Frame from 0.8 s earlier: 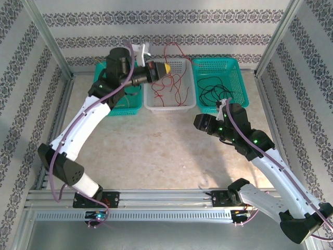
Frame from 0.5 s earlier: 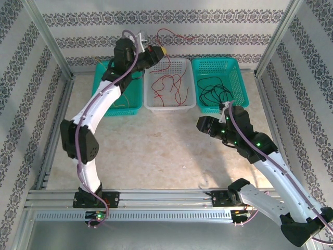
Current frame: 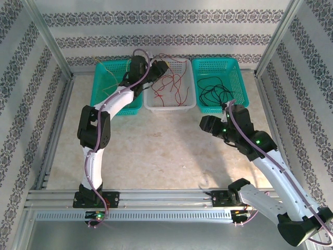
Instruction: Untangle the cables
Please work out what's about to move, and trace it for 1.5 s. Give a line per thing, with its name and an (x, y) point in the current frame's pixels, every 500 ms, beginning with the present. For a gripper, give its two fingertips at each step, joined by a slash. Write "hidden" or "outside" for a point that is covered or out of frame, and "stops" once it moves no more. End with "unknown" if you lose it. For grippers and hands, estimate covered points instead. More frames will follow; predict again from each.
red cable: (169, 71) (171, 82) stops
robot's left gripper: (167, 66)/(167, 65) (160, 68)/(169, 60) (105, 85)/(126, 83) (91, 123)/(109, 121)
robot's right gripper: (202, 121)/(212, 125) (205, 119)/(217, 123) (213, 117)/(232, 121) (232, 120)/(251, 125)

